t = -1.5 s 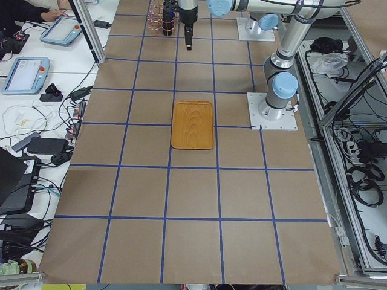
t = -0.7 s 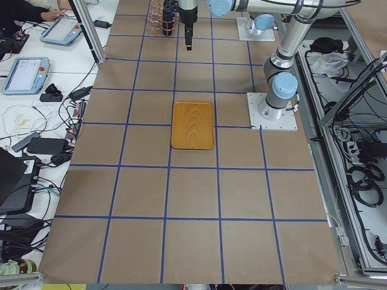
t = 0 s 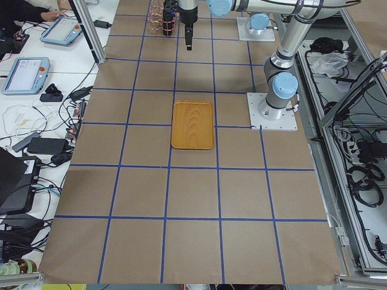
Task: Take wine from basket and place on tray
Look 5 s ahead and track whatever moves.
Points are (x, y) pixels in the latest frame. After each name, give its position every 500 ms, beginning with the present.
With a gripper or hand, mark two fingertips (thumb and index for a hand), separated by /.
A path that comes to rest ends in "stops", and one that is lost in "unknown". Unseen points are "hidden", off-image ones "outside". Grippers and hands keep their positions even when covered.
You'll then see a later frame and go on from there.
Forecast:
dark wine bottle: hidden hidden hidden hidden hidden hidden hidden hidden hidden (192, 28) (192, 43)
robot's left gripper: (189, 51)/(190, 38) (190, 50)/(190, 38) (190, 51)/(190, 39) (190, 51)/(190, 39) (190, 52)/(190, 39) (190, 52)/(190, 39) (189, 52)/(190, 39) (189, 51)/(190, 39) (188, 52)/(189, 39) (185, 59)/(185, 46) (186, 69)/(184, 55)
robot's right gripper: outside outside outside outside outside outside outside outside outside (193, 14)/(195, 11) (194, 40)/(195, 36)

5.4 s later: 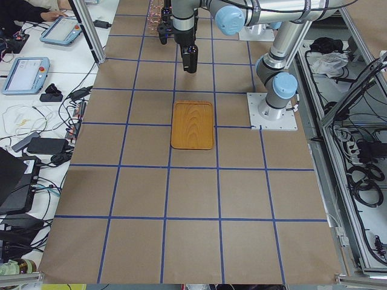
robot's left gripper: (186, 70)/(184, 57) (187, 71)/(185, 57) (187, 64)/(185, 50) (188, 46)/(189, 34) (194, 36)/(196, 24) (192, 39)/(196, 28) (192, 43)/(196, 33) (189, 46)/(193, 37) (189, 46)/(193, 38) (190, 47)/(193, 40) (191, 45)/(193, 42)
robot's right gripper: (193, 45)/(195, 41) (188, 37)/(192, 28) outside outside stops

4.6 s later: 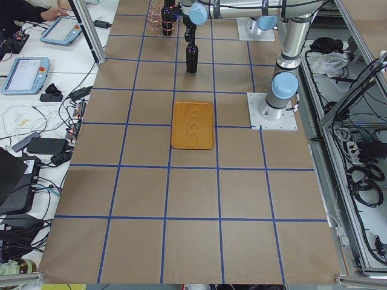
dark wine bottle: (192, 56) (188, 61) (184, 66) (180, 72) (184, 86) (188, 102) (192, 111) stops
person's hand: (61, 10)/(67, 13) (58, 9)/(63, 13) (55, 8)/(59, 13) (52, 7)/(55, 13) outside outside outside outside outside outside outside
robot's left gripper: (191, 47)/(193, 40) (191, 45)/(192, 42) (188, 45)/(190, 42) (179, 59)/(181, 55) (179, 82)/(180, 78) (186, 96)/(187, 91) (189, 102)/(191, 97) (189, 103)/(191, 98) (189, 103)/(191, 98) (188, 98)/(191, 84) (186, 77)/(187, 63)

